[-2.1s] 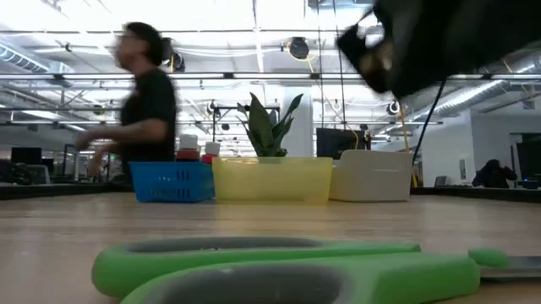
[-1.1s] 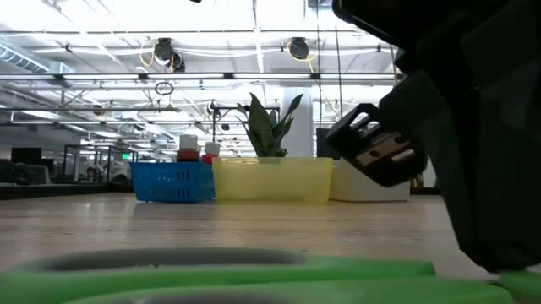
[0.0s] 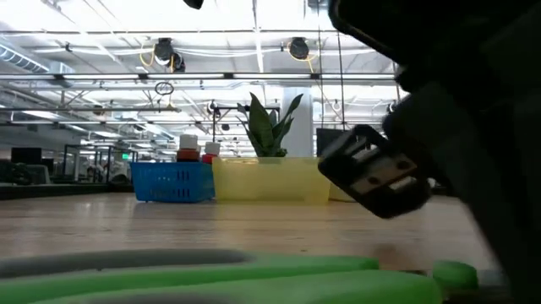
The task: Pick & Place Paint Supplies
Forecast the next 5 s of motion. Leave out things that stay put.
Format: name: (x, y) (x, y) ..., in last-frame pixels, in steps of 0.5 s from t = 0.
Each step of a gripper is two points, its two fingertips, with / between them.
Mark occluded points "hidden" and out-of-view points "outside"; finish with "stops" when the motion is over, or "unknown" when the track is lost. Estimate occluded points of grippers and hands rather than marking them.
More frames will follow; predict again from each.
green-handled scissors: (270, 283) (235, 277) (227, 272) (224, 271) (233, 257) (321, 220) (328, 218) (342, 218) (355, 218) (360, 216) (362, 214)
robot's left gripper: outside outside outside outside outside outside (240, 14)/(238, 9) (227, 90)/(222, 89) (275, 147)/(273, 148) (273, 215)/(271, 217) (262, 228)/(261, 229)
robot's right gripper: (514, 285)/(514, 285) (322, 226)/(322, 226) (253, 196)/(253, 196) (273, 164)/(273, 164) (253, 218)/(253, 218) (301, 166)/(301, 166) (374, 208)/(374, 208) (413, 194)/(413, 194) (436, 206)/(436, 206) (440, 208)/(440, 208) (405, 131)/(405, 131)

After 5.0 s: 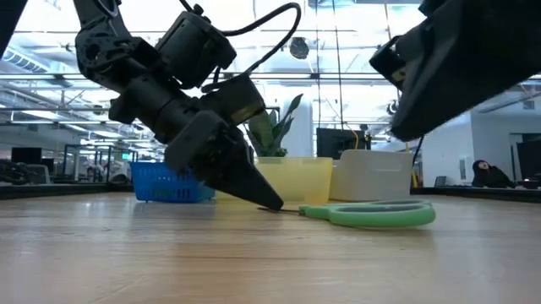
green-handled scissors: (362, 214) (361, 213) (361, 214) (361, 215) (357, 213) (355, 171) (354, 128) (353, 110) (352, 147) hidden hidden
robot's left gripper: (262, 228)/(261, 229) (260, 231)/(259, 231) (259, 231)/(258, 232) (259, 232)/(258, 232) (261, 230)/(260, 231) (275, 75)/(273, 71) (268, 37)/(266, 31) (270, 39)/(267, 34) (268, 45)/(266, 40) (268, 45)/(265, 40) (167, 18)/(162, 13)
robot's right gripper: (400, 126)/(400, 126) (376, 124)/(358, 127) (449, 205)/(415, 189) (428, 215)/(406, 208) (448, 246)/(444, 245) (423, 158)/(420, 158) (385, 69)/(383, 69) (371, 104)/(371, 104) (382, 152)/(381, 152) (369, 143)/(367, 141) (386, 66)/(386, 74)

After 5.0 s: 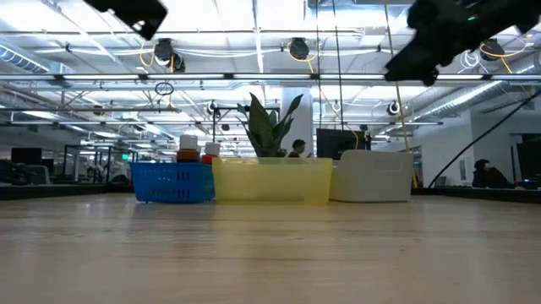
robot's left gripper: (171, 15)/(166, 11) (148, 40)/(143, 37) (146, 66)/(142, 64) (136, 78)/(132, 76) (133, 67)/(129, 64) (132, 71)/(128, 69) stops
robot's right gripper: (381, 71)/(381, 78) (420, 68)/(416, 81) (424, 51)/(418, 60) (419, 63)/(413, 71) (426, 100)/(418, 106) (429, 103)/(421, 107) stops

